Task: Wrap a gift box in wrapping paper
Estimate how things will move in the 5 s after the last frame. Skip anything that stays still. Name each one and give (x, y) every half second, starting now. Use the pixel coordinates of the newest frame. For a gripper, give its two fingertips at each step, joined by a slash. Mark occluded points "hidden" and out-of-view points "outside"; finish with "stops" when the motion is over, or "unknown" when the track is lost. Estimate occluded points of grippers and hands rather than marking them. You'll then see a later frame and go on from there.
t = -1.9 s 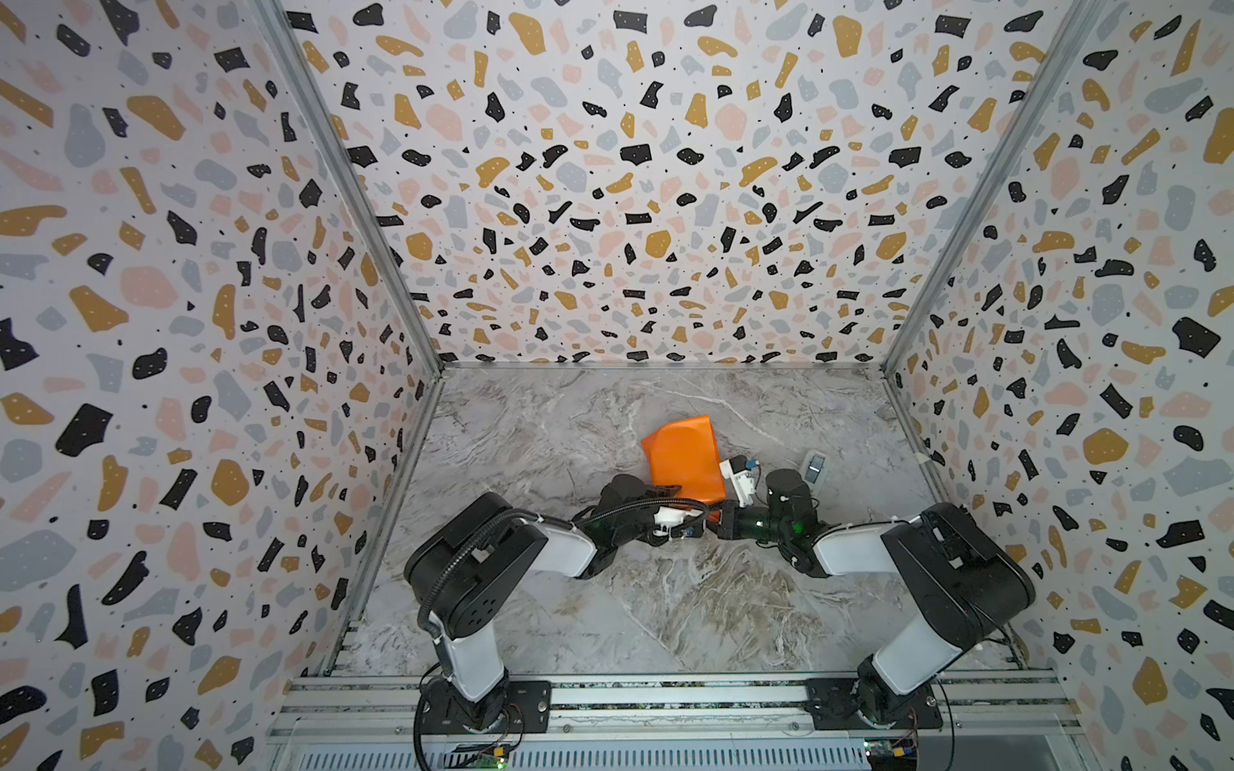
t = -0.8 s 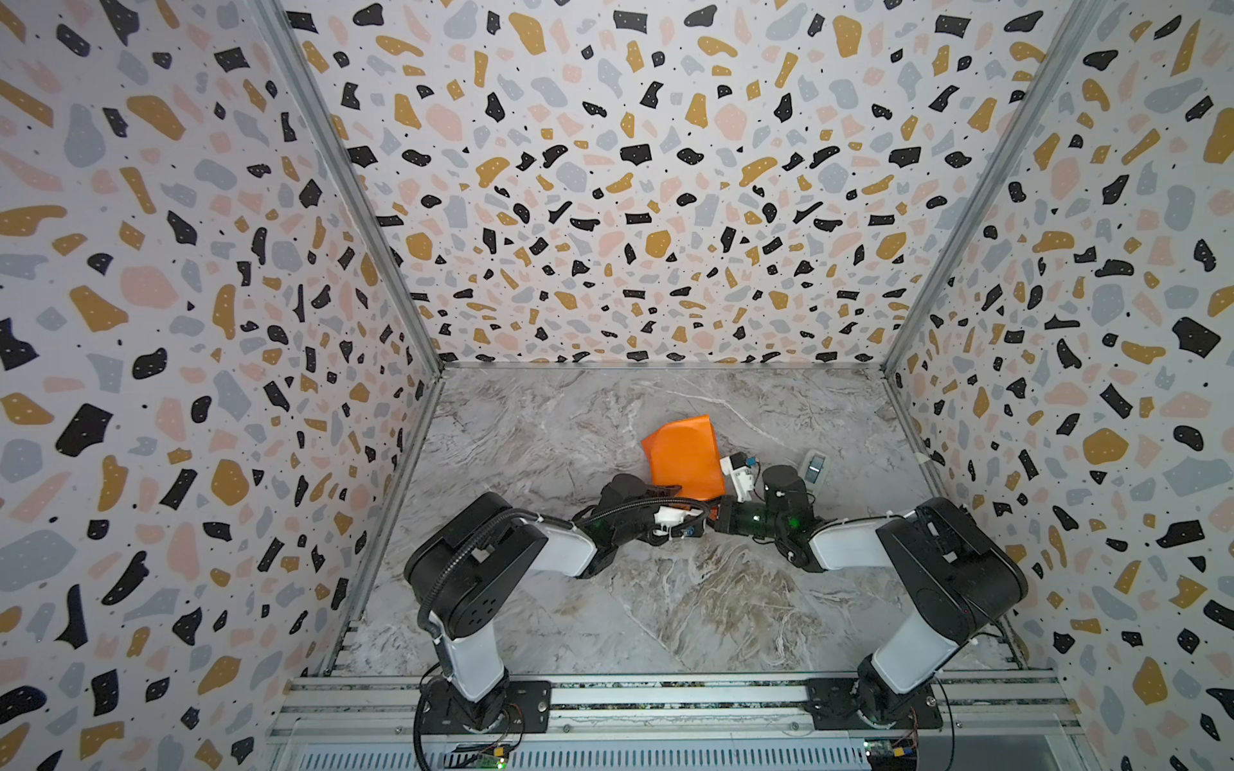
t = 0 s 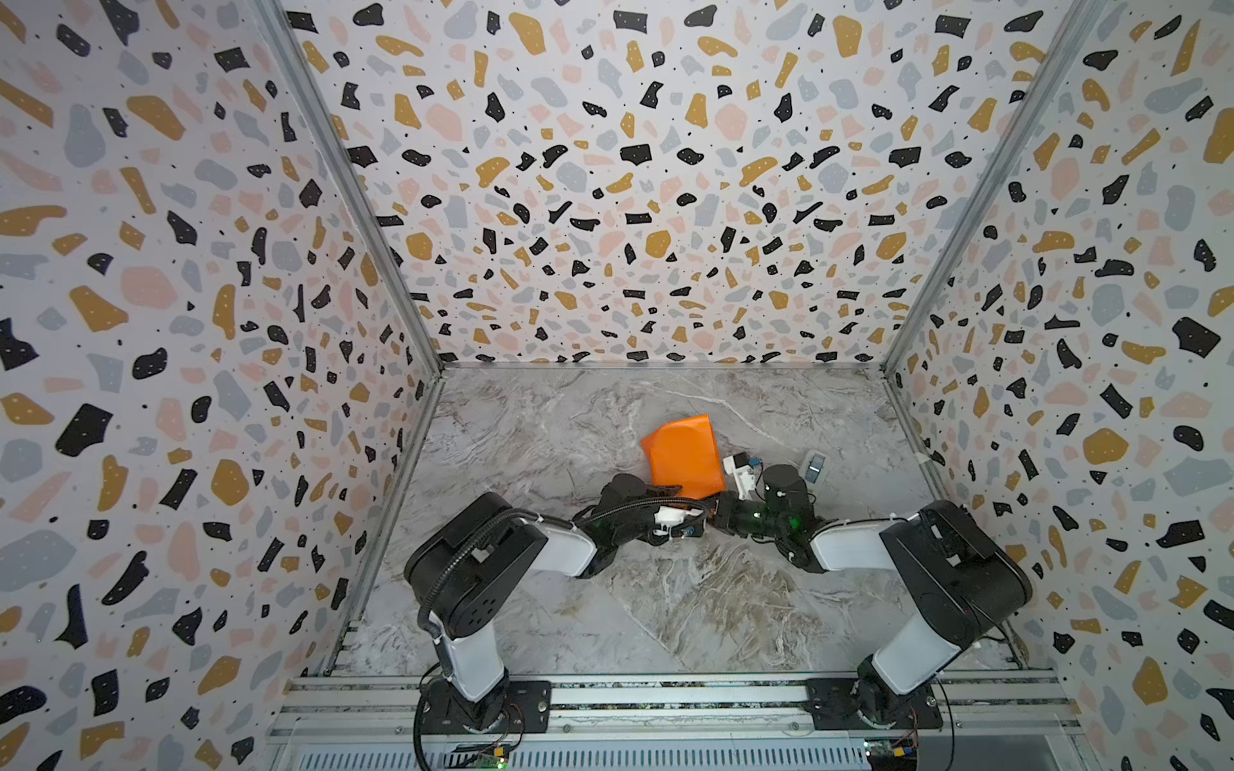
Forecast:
robot's left gripper: (680, 490)/(680, 513) (680, 490)/(680, 513) (680, 491)/(680, 513) (680, 490)/(681, 512) (680, 490)/(681, 512) (680, 490)/(681, 512) (680, 490)/(681, 512) (680, 490)/(681, 512) (681, 485)/(684, 521) (636, 450)/(674, 476) (646, 478)/(674, 475)
robot's right gripper: (690, 504)/(695, 507) (700, 500)/(706, 504) (697, 519)/(698, 520) (687, 507)/(689, 508) (688, 500)/(690, 501) (694, 513)/(694, 514) (689, 508)/(690, 508) (692, 510)/(693, 511) (713, 513)/(716, 514) (725, 470)/(743, 472) (696, 471)/(715, 478)

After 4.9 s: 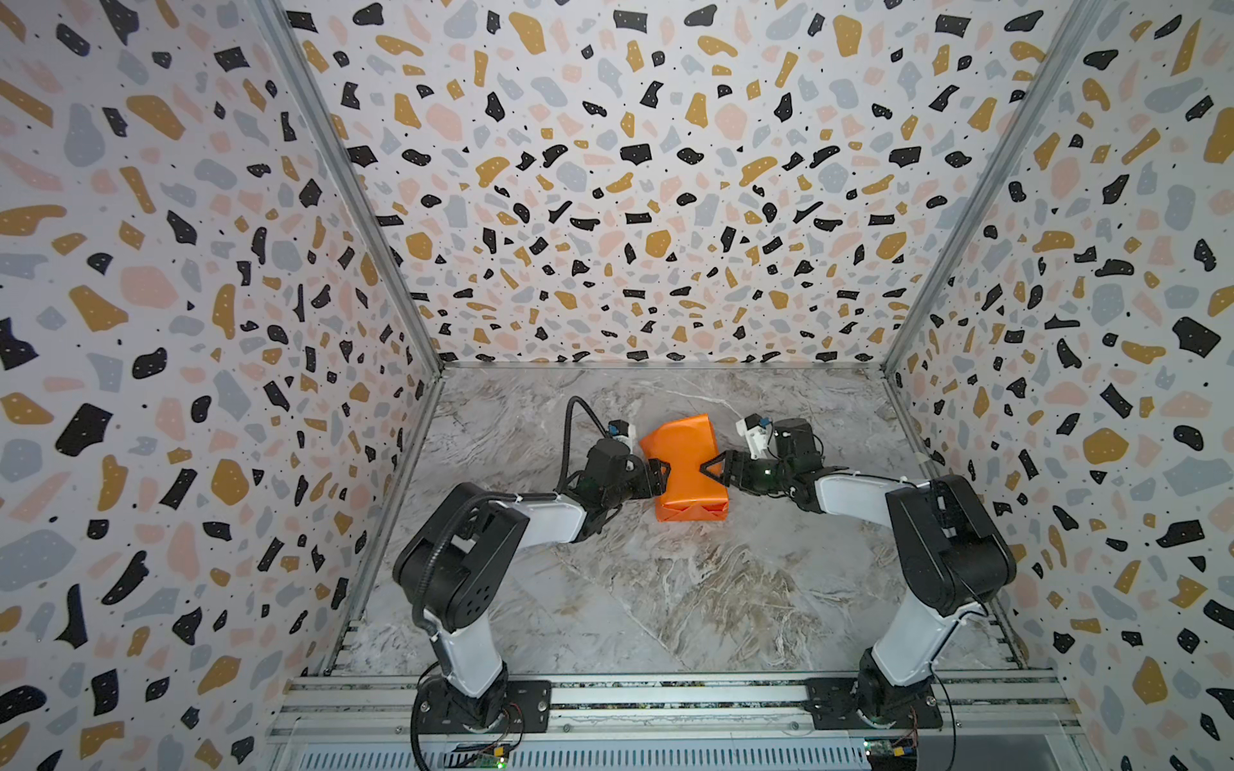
gift box in orange wrapping paper: (686, 468) (681, 486) (681, 486) (679, 481) (677, 477) (677, 481) (679, 496) (679, 513) stops
robot's left gripper: (639, 470)/(670, 468) (635, 522)/(664, 516) (635, 487)/(663, 477) (650, 477)/(676, 467) (651, 468)/(676, 459) (649, 472)/(675, 465) (648, 491)/(675, 490) (637, 518)/(665, 522) (633, 518)/(667, 522) (641, 495)/(677, 500) (639, 503)/(671, 508)
robot's right gripper: (700, 468)/(720, 475) (704, 511)/(724, 517) (699, 471)/(720, 480) (689, 472)/(707, 479) (693, 454)/(710, 456) (694, 468)/(711, 470) (695, 491)/(714, 490) (708, 523)/(724, 514) (703, 516)/(728, 502) (694, 509)/(716, 492) (696, 506)/(717, 489)

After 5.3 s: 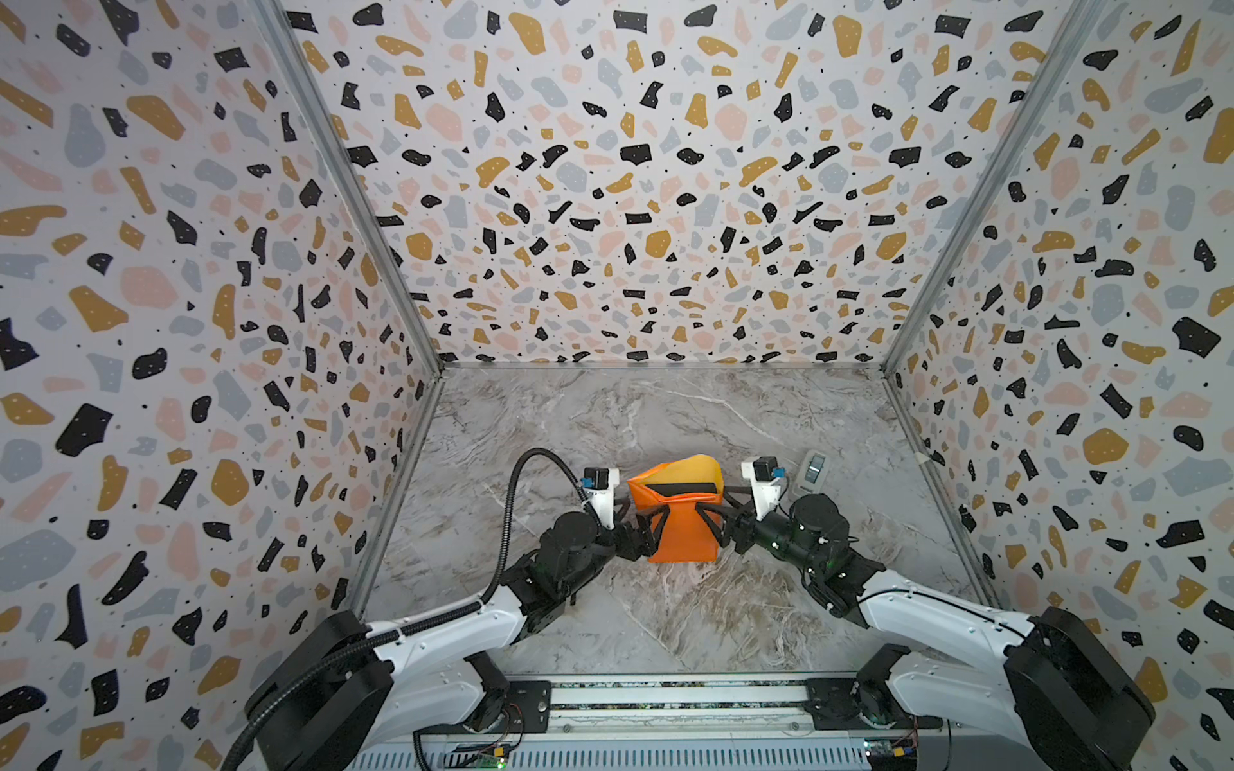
robot's left gripper: (631, 501)/(667, 508) (595, 470)/(635, 471) (630, 481)/(662, 481) (650, 473)/(671, 474) (617, 459)/(655, 465) (627, 464)/(660, 477) (634, 458)/(650, 467) (645, 456)/(655, 463) (595, 448)/(640, 469) (609, 491)/(650, 513) (634, 486)/(668, 505)

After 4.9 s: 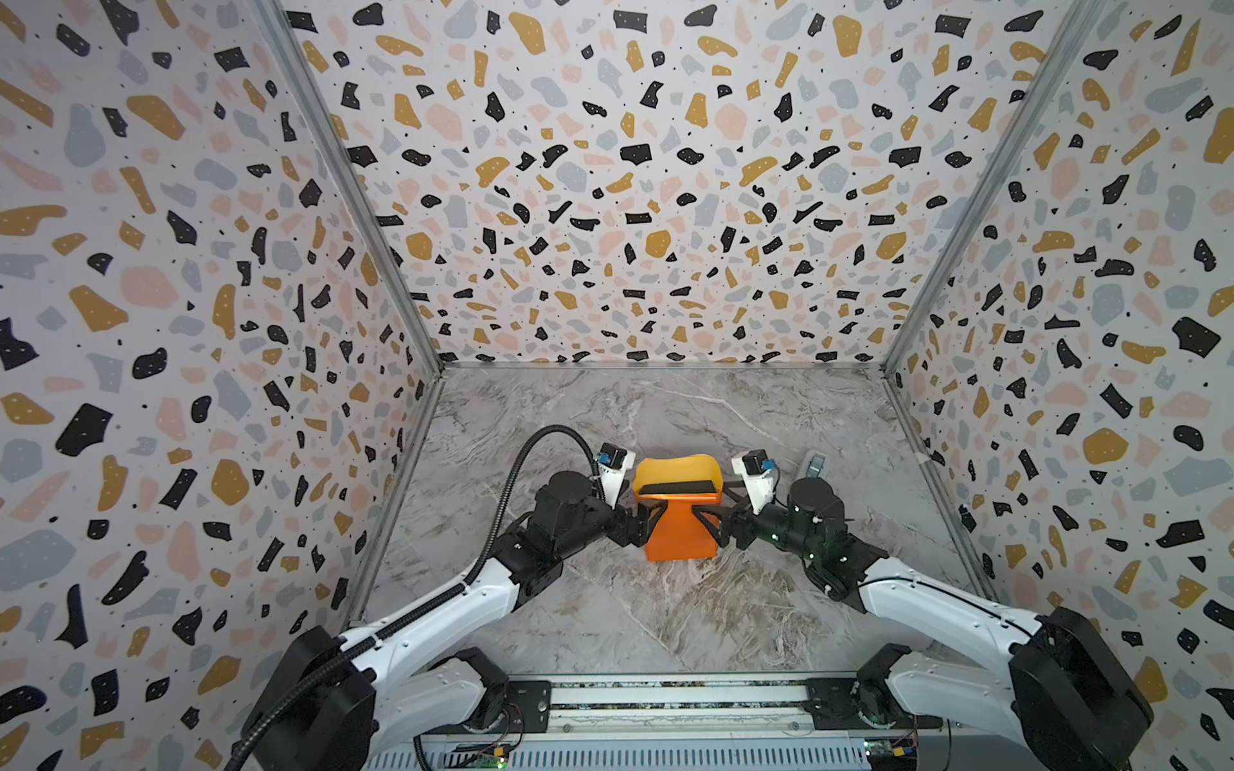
robot's left gripper: (631, 484)/(666, 504) (642, 488)/(671, 503) (643, 489)/(666, 498) (634, 490)/(659, 497) (625, 488)/(657, 498) (627, 482)/(649, 488) (635, 481)/(647, 485) (638, 478)/(647, 481) (639, 470)/(642, 470) stops
robot's right gripper: (693, 508)/(719, 487) (692, 507)/(715, 487) (690, 500)/(710, 486) (695, 491)/(722, 481) (701, 494)/(726, 486) (707, 488)/(728, 482) (712, 480)/(729, 476) (715, 475)/(733, 470) (717, 477)/(726, 475) (713, 467)/(723, 465) (718, 467)/(718, 466)

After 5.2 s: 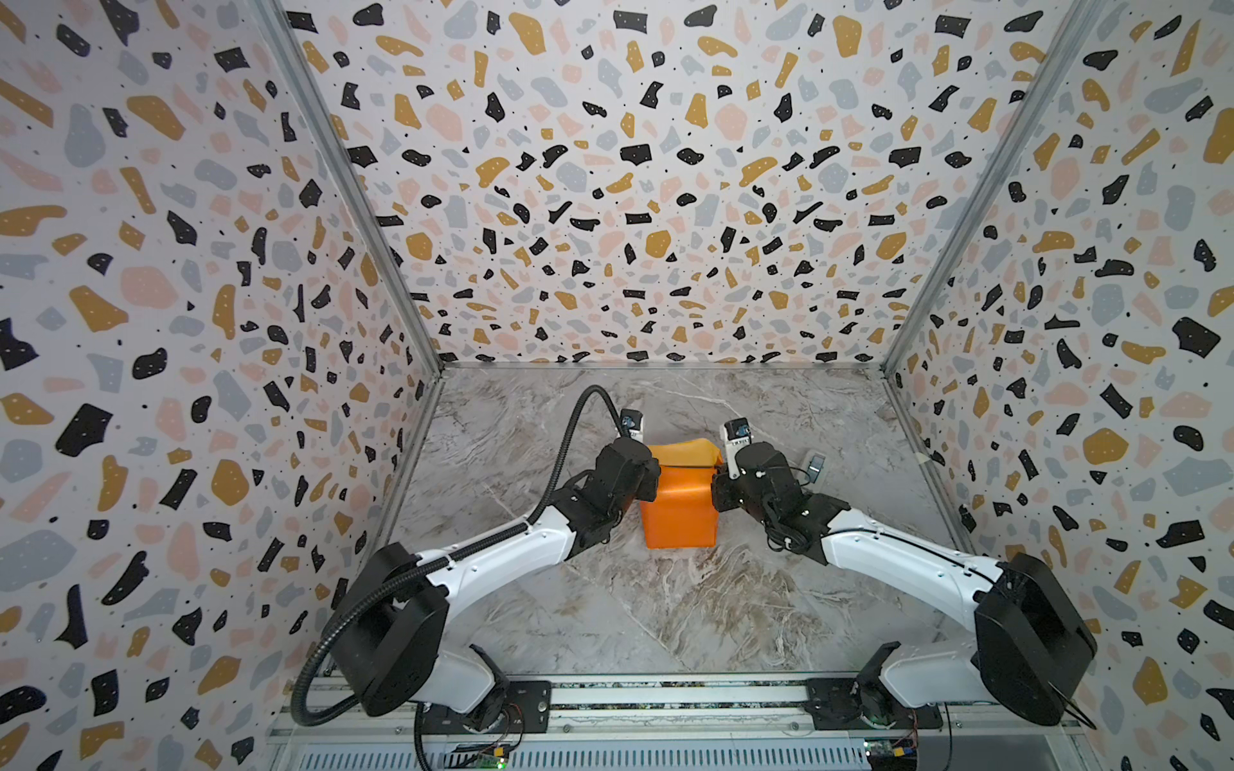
robot's left gripper: (641, 456)/(642, 456) (642, 455)/(643, 456) (642, 455)/(643, 456) (642, 455)/(643, 456) (642, 455)/(643, 455) (643, 456)/(644, 456) (625, 456)/(657, 460) (631, 472)/(663, 477) stops
robot's right gripper: (717, 467)/(718, 466) (713, 464)/(730, 460) (714, 453)/(741, 448) (708, 472)/(738, 464) (712, 465)/(722, 462) (714, 460)/(714, 459) (714, 461)/(715, 460) (713, 460)/(718, 459) (738, 454)/(754, 450) (723, 478)/(736, 475) (715, 480)/(728, 478)

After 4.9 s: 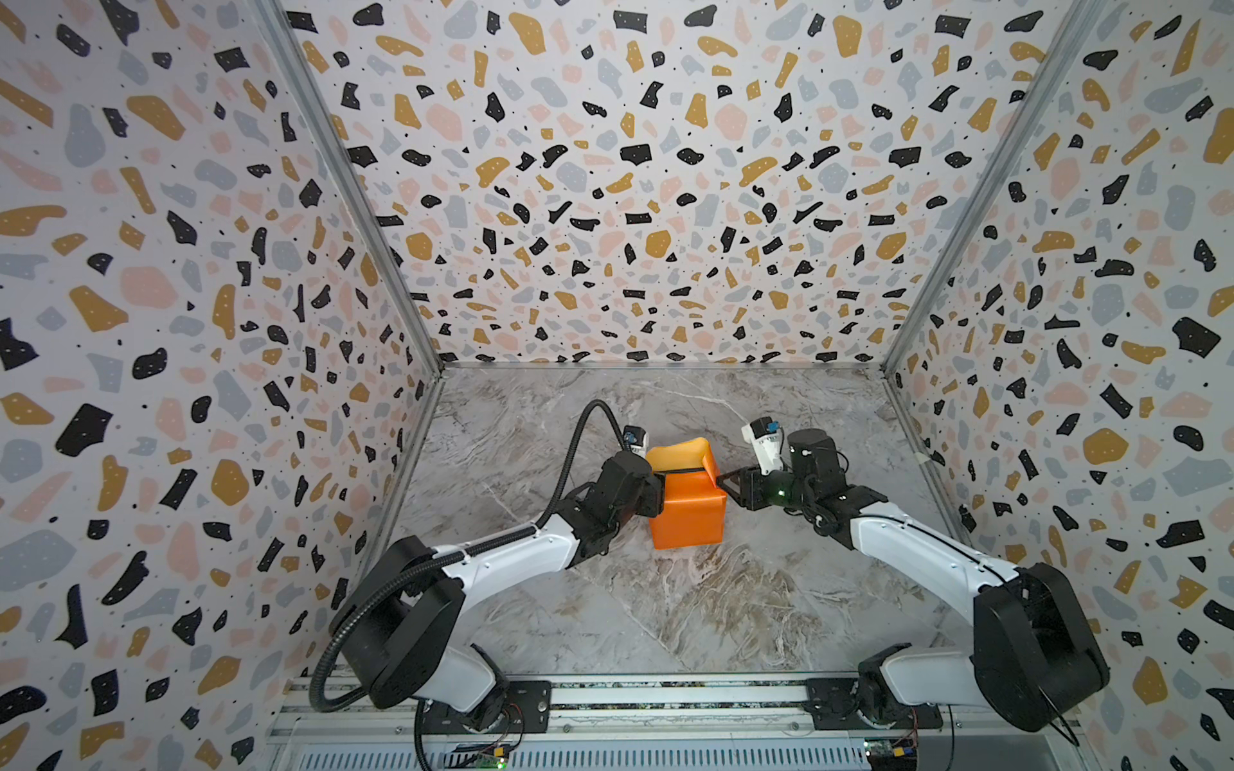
robot's left gripper: (631, 471)/(663, 477) (631, 471)/(663, 477) (632, 471)/(663, 477) (632, 471)/(663, 477) (632, 471)/(663, 477) (633, 461)/(671, 469) (599, 465)/(630, 465) (624, 480)/(650, 482) (632, 483)/(659, 486) (639, 478)/(668, 482) (643, 470)/(674, 476)
robot's right gripper: (717, 480)/(729, 477) (709, 476)/(723, 473) (703, 472)/(718, 470) stops

